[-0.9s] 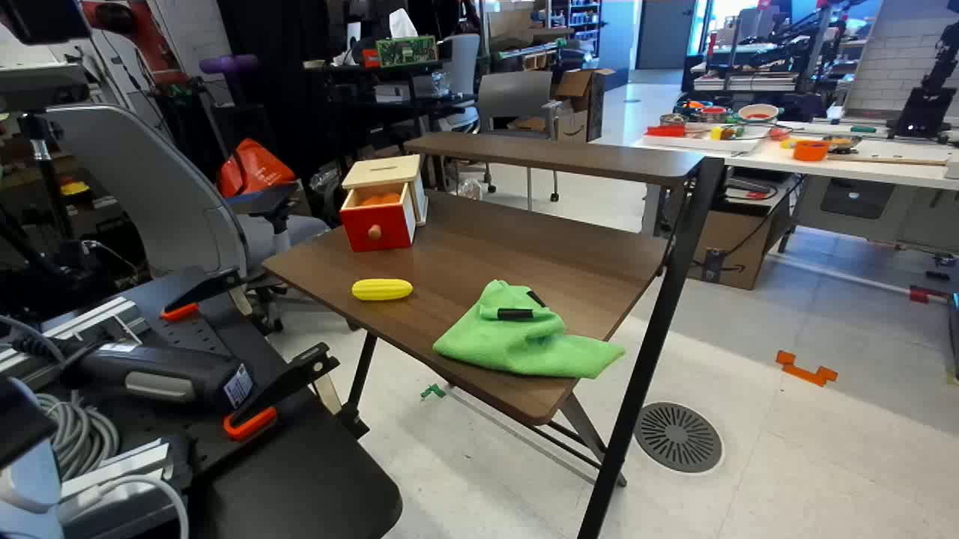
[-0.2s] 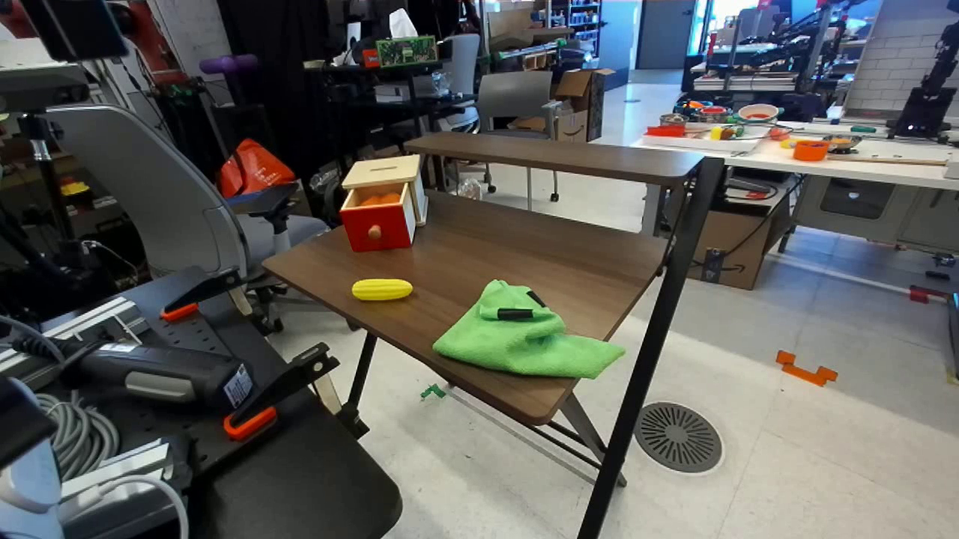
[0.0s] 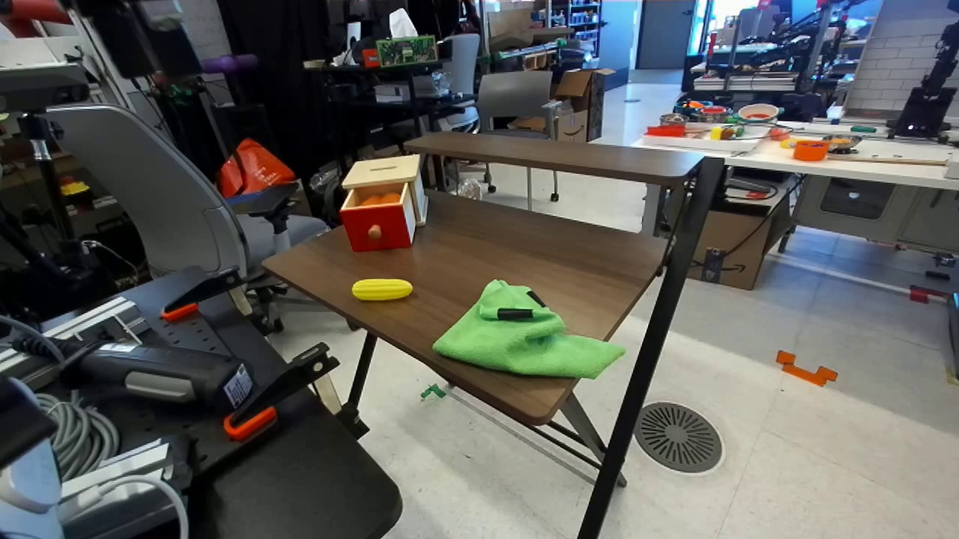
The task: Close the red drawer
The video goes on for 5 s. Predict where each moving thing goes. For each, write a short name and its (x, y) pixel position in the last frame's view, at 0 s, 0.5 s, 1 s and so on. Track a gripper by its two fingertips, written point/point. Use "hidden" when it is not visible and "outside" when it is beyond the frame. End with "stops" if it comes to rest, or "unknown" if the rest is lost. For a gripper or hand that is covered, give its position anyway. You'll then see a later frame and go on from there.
red drawer with wooden knob: (378, 216) (378, 216) (378, 216) (378, 216) (378, 216) (379, 216) (381, 213) (383, 203) stops
gripper: (188, 74)/(147, 76) (314, 151)/(261, 149) (363, 207)/(307, 207) (397, 237)/(345, 242) (396, 224)/(348, 230) (398, 229)/(353, 230) (399, 225)/(355, 225) (401, 213)/(359, 214) (404, 209)/(364, 209) (406, 210)/(365, 210) (389, 211)/(344, 208)

